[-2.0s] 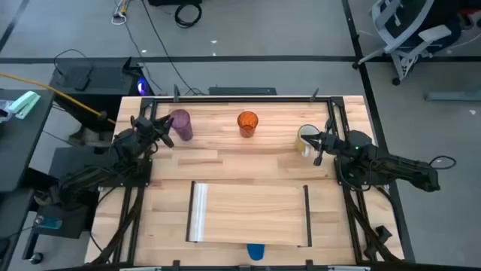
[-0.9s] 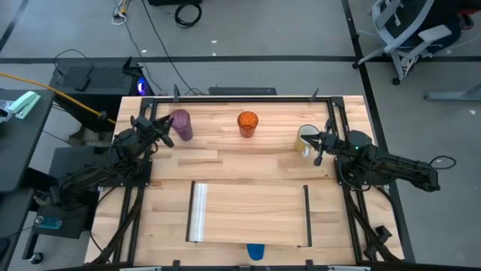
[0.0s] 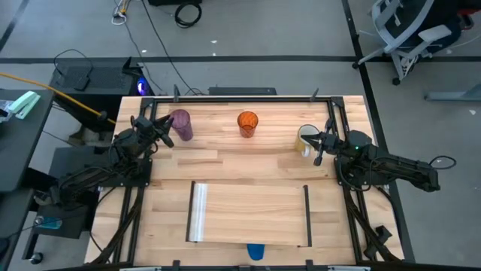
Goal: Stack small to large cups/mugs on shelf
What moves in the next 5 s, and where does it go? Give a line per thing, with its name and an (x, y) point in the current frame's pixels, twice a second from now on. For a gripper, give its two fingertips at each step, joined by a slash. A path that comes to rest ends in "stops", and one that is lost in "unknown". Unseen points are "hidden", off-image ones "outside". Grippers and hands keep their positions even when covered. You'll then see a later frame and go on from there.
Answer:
left gripper: (174, 118)/(171, 115) (174, 118)/(171, 115) (174, 117)/(171, 114) (169, 114)/(167, 112) (155, 104)/(152, 102) (154, 104)/(151, 102) (152, 104)/(149, 102) (153, 104)/(150, 102) (155, 104)/(152, 102) (158, 105)/(155, 103) (164, 109)/(161, 107)
right gripper: (301, 135)/(301, 138) (301, 135)/(301, 138) (301, 135)/(301, 138) (309, 126)/(310, 128) (339, 108)/(339, 110) (357, 95)/(357, 97) (333, 86)/(333, 88) (313, 81)/(313, 85) (294, 79)/(297, 85) (275, 81)/(281, 89) (255, 100)/(263, 108)

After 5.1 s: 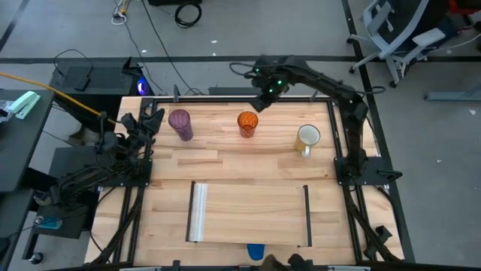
orange translucent cup: (247, 124) (247, 124) (247, 124) (247, 124) (247, 124) (247, 124) (258, 134) (268, 143) (278, 153) (279, 159) (280, 166)
left gripper: (165, 110)/(162, 108) (168, 112)/(166, 111) (170, 114)/(167, 112) stops
right gripper: (251, 104)/(259, 111) (243, 115)/(252, 121) (241, 117)/(250, 123) (241, 117)/(250, 123) (243, 120)/(252, 126) (244, 121)/(250, 125) (255, 132)/(261, 135) (265, 142)/(271, 146) (275, 153)/(281, 157) (276, 159)/(282, 162) (277, 164)/(283, 168)

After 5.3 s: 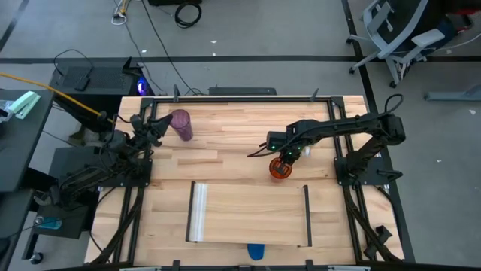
yellow and white mug: (307, 139) (307, 139) (307, 139) (307, 139) (307, 139) (307, 139) (307, 139) (306, 139) (304, 139) (295, 127) (271, 120)
right gripper: (277, 168)/(283, 172) (276, 167)/(284, 172) (276, 166)/(284, 172) (283, 154)/(291, 160) (289, 146)/(297, 153) (295, 140)/(301, 147) (301, 134)/(306, 142) (301, 132)/(304, 139) (299, 131)/(302, 137) (292, 119)/(295, 125) (269, 114)/(272, 119)

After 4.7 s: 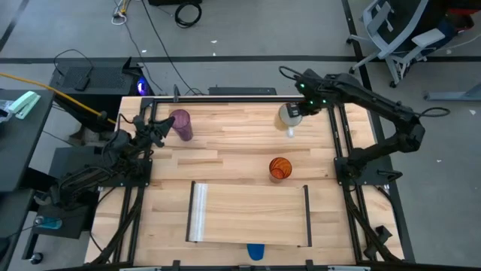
yellow and white mug: (289, 118) (260, 122) (253, 142) (253, 151) (253, 160) (253, 165) (248, 165) (245, 165) stops
right gripper: (288, 111)/(290, 117) (256, 116)/(260, 121) (250, 139)/(254, 144) (249, 148)/(253, 152) (248, 156)/(253, 161) (247, 161)/(252, 166) (244, 161)/(249, 166) (241, 161)/(246, 165) stops

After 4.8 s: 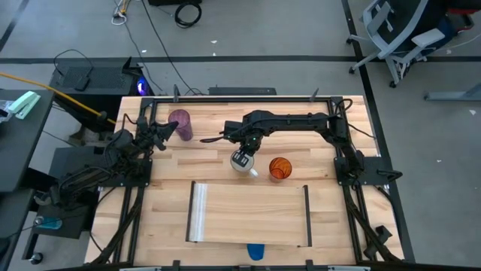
left gripper: (179, 123)/(177, 121) (179, 123)/(177, 121) (179, 123)/(177, 122) (178, 122)/(176, 121) (169, 115)/(167, 113) (159, 108)/(157, 106) (150, 102)/(147, 100) (151, 109)/(150, 105) (160, 110)/(160, 103) (166, 111)/(168, 104) (170, 112)/(175, 106)
right gripper: (238, 160)/(243, 164) (237, 160)/(242, 165) (236, 161)/(243, 167) (236, 159)/(244, 165) (238, 156)/(247, 162) (259, 142)/(267, 149) (283, 125)/(291, 134) (295, 116)/(296, 121) (299, 124)/(297, 129) (299, 128)/(298, 132) (300, 130)/(299, 134)

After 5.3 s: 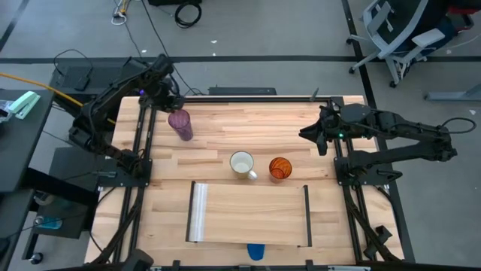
tall purple tumbler: (181, 124) (181, 124) (181, 124) (181, 124) (183, 122) (186, 116) (196, 102) (212, 142) (218, 171) (211, 183) (213, 192)
left gripper: (172, 113)/(180, 107) (173, 116)/(179, 110) (173, 118)/(178, 114) (174, 120)/(177, 117) (174, 120)/(177, 117) (174, 115)/(178, 111) (180, 100)/(183, 97) (194, 134)/(197, 130) (200, 160)/(203, 157) (199, 179)/(203, 176) (203, 193)/(207, 190)

